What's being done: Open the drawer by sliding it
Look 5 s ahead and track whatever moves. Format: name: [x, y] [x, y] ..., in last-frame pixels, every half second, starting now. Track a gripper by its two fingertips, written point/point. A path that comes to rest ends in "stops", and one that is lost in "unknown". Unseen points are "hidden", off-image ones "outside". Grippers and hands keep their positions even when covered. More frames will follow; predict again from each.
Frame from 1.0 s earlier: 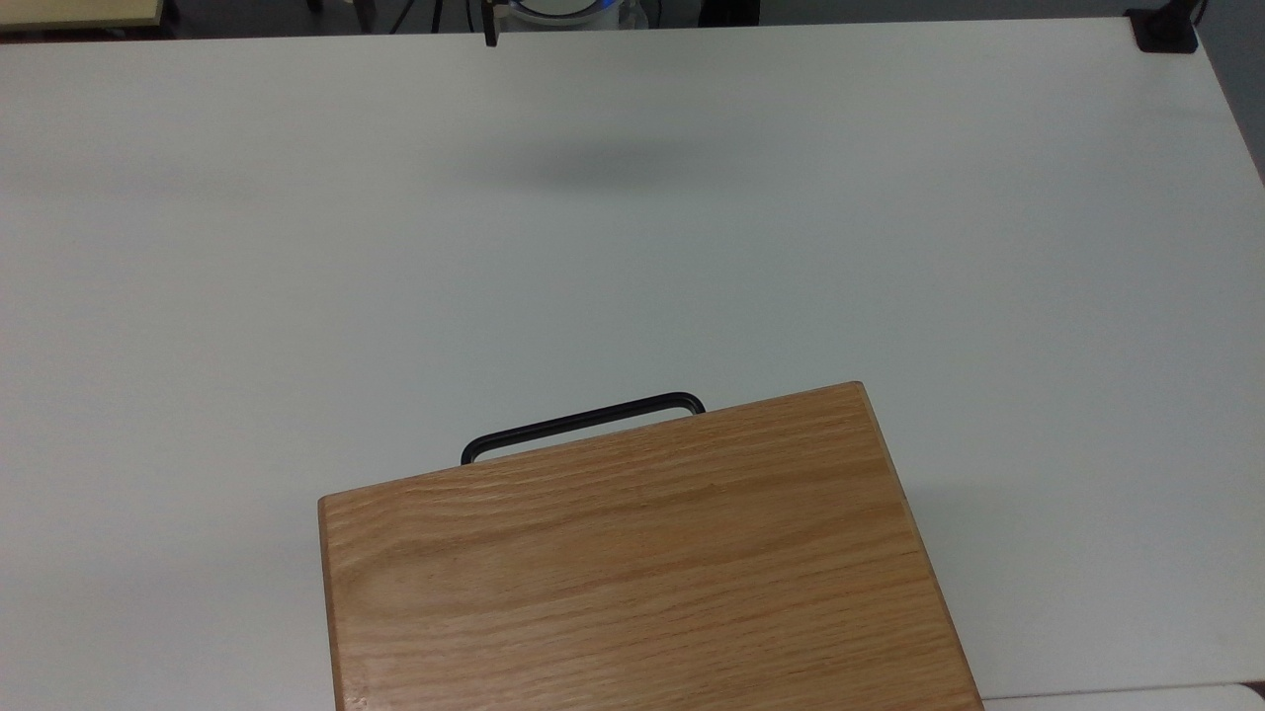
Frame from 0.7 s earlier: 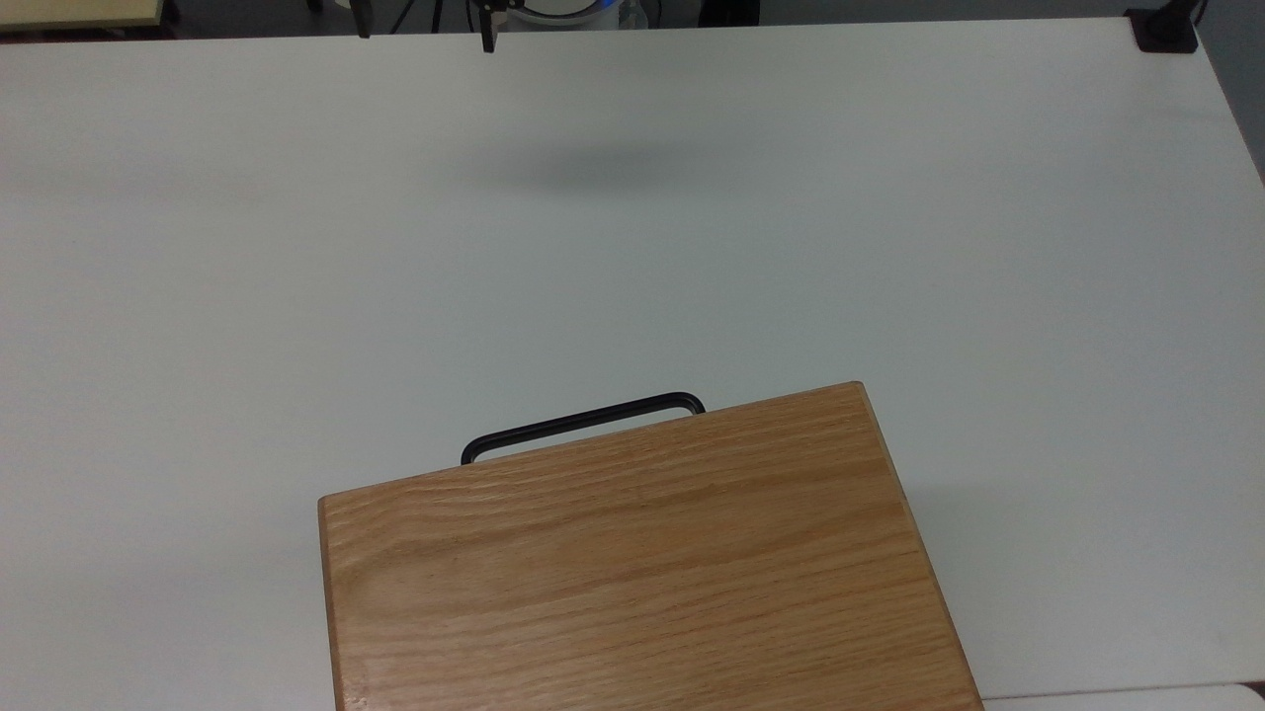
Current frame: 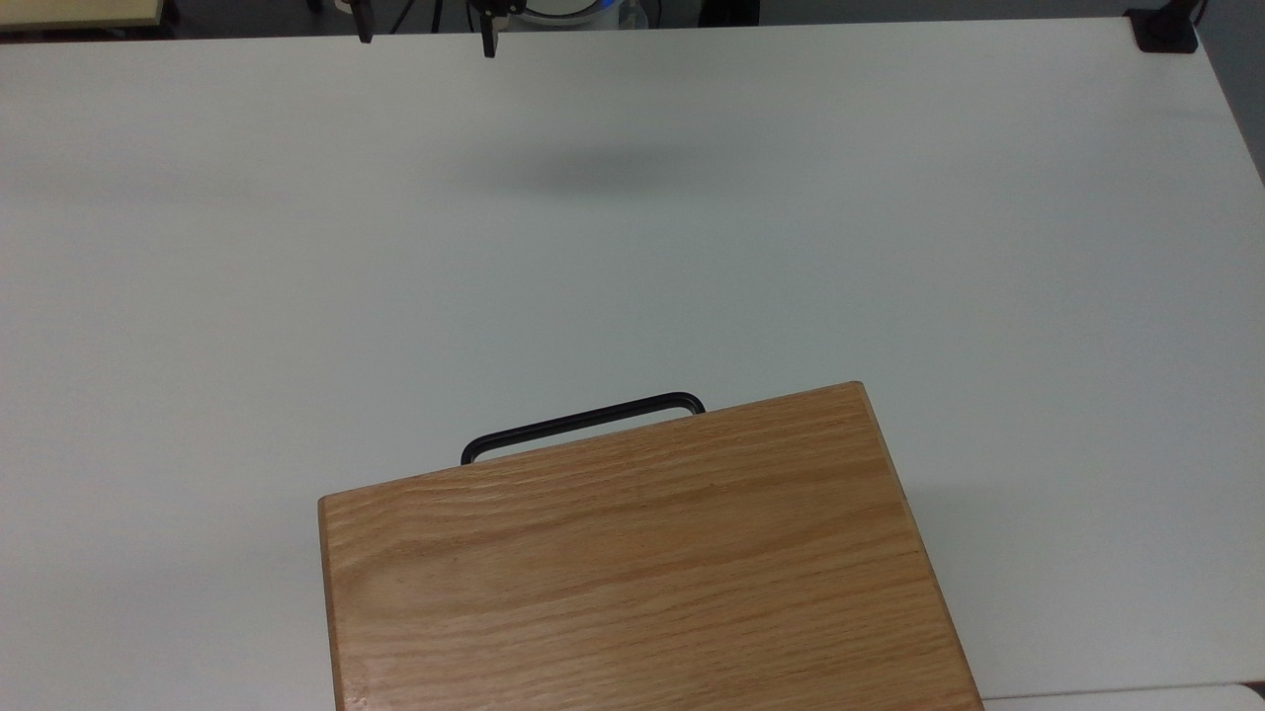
wooden drawer with black handle: [632, 616] [632, 616] [632, 616] [632, 616] [632, 616] [632, 616] [630, 603] [617, 549] [586, 444] [557, 360] [535, 315]
oak cabinet: [644, 608] [644, 608] [644, 608] [644, 608] [644, 608] [644, 608] [644, 608] [645, 608] [648, 603] [661, 593] [674, 584]
gripper: [376, 37]/[487, 50] [387, 95]/[492, 122] [455, 204]/[511, 248] [536, 377]/[560, 396] [541, 408]/[561, 426] [553, 421]/[573, 439] [558, 429]/[570, 440] [542, 355]/[555, 366] [504, 256]/[520, 265] [467, 178]/[483, 185] [428, 137]/[446, 143]

